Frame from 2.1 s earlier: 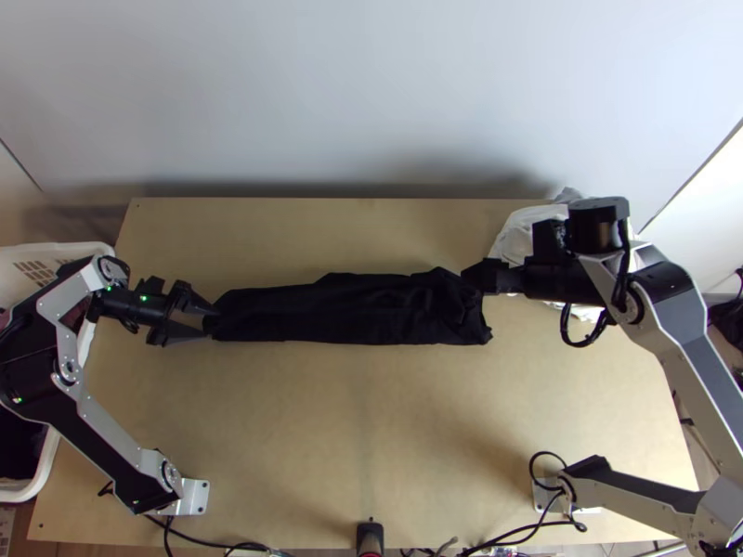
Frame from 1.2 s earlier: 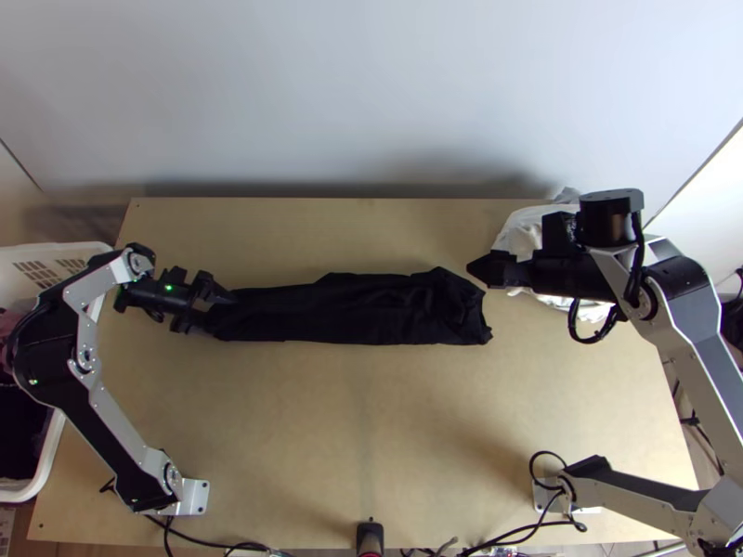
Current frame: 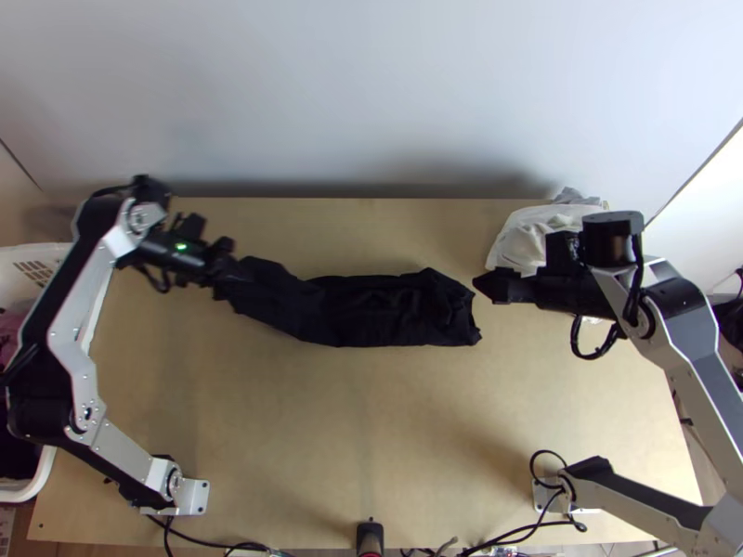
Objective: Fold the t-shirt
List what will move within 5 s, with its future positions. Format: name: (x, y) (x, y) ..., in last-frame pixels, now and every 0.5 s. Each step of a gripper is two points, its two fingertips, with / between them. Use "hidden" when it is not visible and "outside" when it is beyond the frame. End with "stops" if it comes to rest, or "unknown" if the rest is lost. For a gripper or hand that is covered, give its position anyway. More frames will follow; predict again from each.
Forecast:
black t-shirt: (352, 305) (372, 306) (382, 306) (397, 306) (418, 306) (425, 306) (428, 306) stops
robot's left gripper: (251, 284)/(254, 283) (310, 287)/(312, 286) (344, 284)/(347, 284) (394, 284)/(397, 284) (444, 279)/(447, 279) (462, 297)/(481, 295) (467, 304)/(499, 293) (440, 231)/(468, 208) (292, 180)/(316, 154) (178, 234)/(200, 208) (158, 264)/(180, 237)
robot's right gripper: (470, 280)/(508, 283) (476, 283)/(513, 285) (477, 291)/(514, 292) (488, 306)/(523, 308) (494, 323)/(529, 325) (495, 321)/(529, 327) (495, 322)/(529, 327) (496, 313)/(528, 317) (458, 292)/(466, 292) (395, 298)/(395, 298) (389, 304)/(389, 304)

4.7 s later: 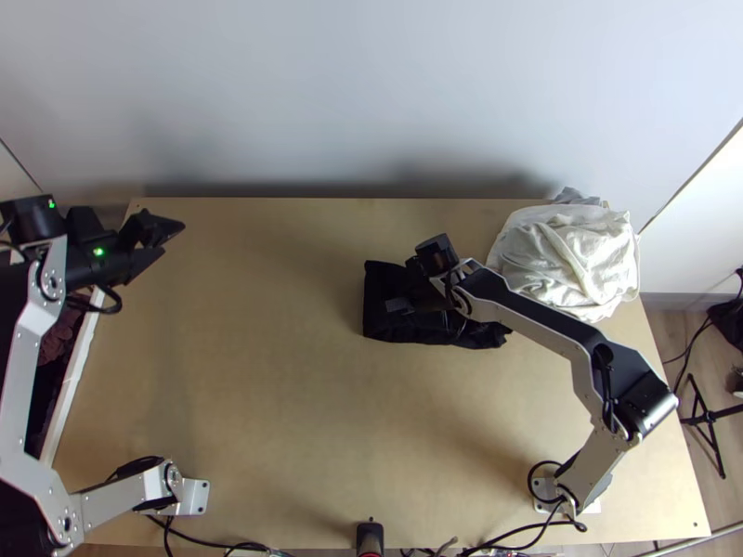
robot's left gripper: (166, 253)/(187, 227) (152, 264)/(174, 237) (139, 268)/(161, 240) (147, 272)/(169, 243) (148, 276)/(169, 246) (146, 274)/(168, 244) (141, 275)/(163, 244) (132, 283)/(154, 252) (129, 294)/(151, 263) (127, 305)/(150, 277) (120, 309)/(145, 282)
robot's right gripper: (390, 300)/(390, 300) (387, 309)/(387, 309) (393, 286)/(393, 286) (436, 274)/(436, 274) (456, 292)/(456, 292) (464, 315)/(464, 315) (471, 317)/(471, 317) (469, 320)/(470, 319) (451, 302)/(490, 291) (437, 362)/(477, 345) (449, 381)/(482, 349)

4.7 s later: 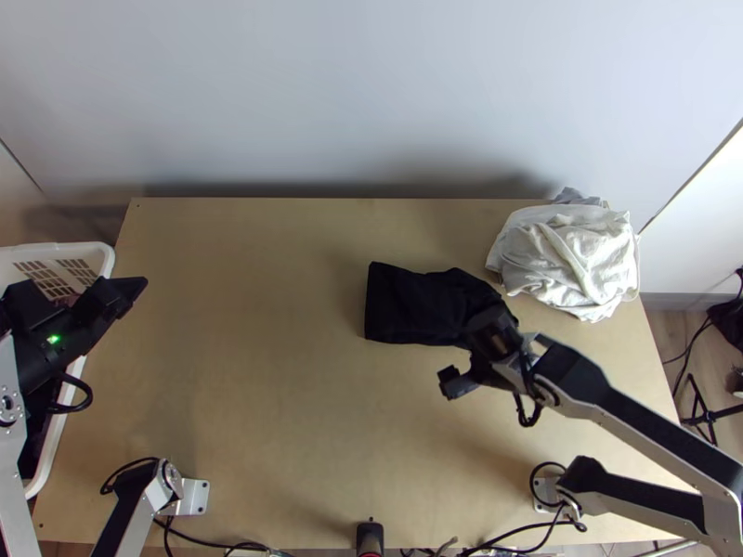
black t-shirt: (437, 308) (437, 308) (437, 308) (437, 308) (437, 306) (430, 289) (420, 261) (434, 205) (481, 130) (592, 103) (635, 121)
robot's left gripper: (123, 307)/(148, 280) (120, 312)/(146, 285) (118, 317)/(146, 292) (117, 316)/(145, 292) (116, 314)/(145, 290) (121, 317)/(150, 294) (125, 318)/(154, 296) (127, 319)/(156, 296) (122, 314)/(150, 291) (123, 310)/(148, 284) (127, 310)/(151, 283)
robot's right gripper: (439, 374)/(477, 353) (450, 378)/(475, 340) (437, 372)/(449, 333) (439, 352)/(447, 315) (435, 331)/(440, 301) (442, 306)/(442, 303) (430, 254)/(432, 250) (448, 191)/(452, 188) (509, 136)/(514, 135) (615, 109)/(621, 107) (680, 110)/(686, 108)

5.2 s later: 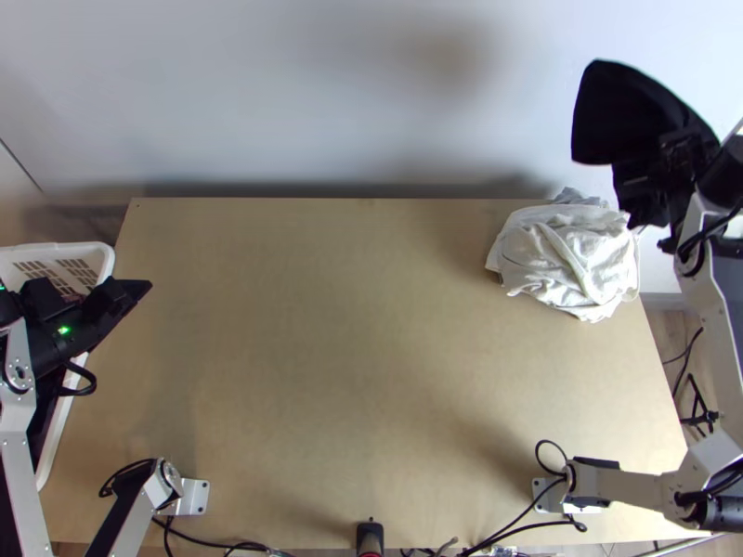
black t-shirt: (646, 132) (660, 154) (674, 175) (632, 210) (590, 245) (587, 240) (585, 236) (585, 239) (586, 249) stops
robot's left gripper: (129, 311)/(153, 284) (133, 312)/(157, 286) (135, 314)/(159, 289) (131, 314)/(154, 289) (126, 314)/(150, 288) (123, 327)/(146, 301) (123, 331)/(146, 305) (123, 335)/(146, 309) (122, 336)/(146, 310) stops
robot's right gripper: (673, 130)/(679, 129) (659, 161)/(664, 158) (706, 160)/(712, 157) (659, 198)/(664, 195) (588, 254)/(592, 251) (570, 254)/(573, 252) (564, 255)/(568, 253) (570, 258)/(573, 256) (557, 269)/(586, 254) (552, 286)/(589, 263) (533, 316)/(572, 290)

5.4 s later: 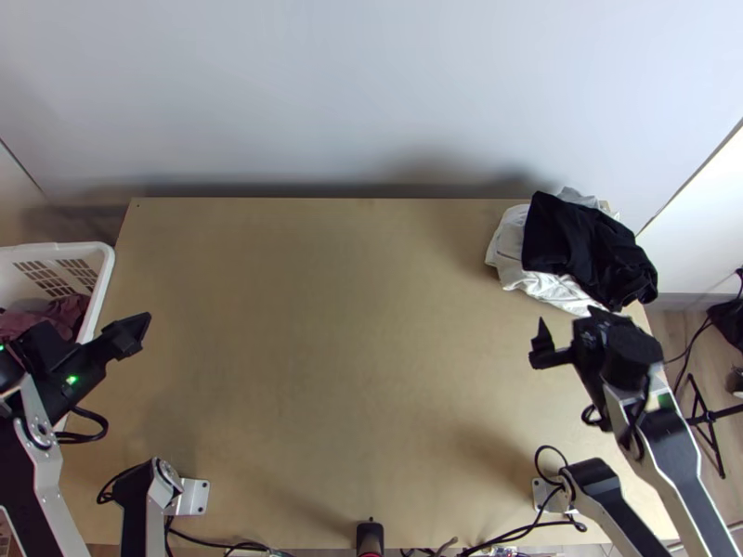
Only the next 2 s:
robot's left gripper: (123, 333)/(151, 315) (124, 334)/(153, 320) (123, 329)/(156, 325) (148, 337)/(179, 335) (158, 341)/(190, 338)
robot's right gripper: (537, 318)/(588, 305) (564, 321)/(612, 328) (592, 317)/(639, 327) (549, 334)/(597, 333) (546, 342)/(594, 341)

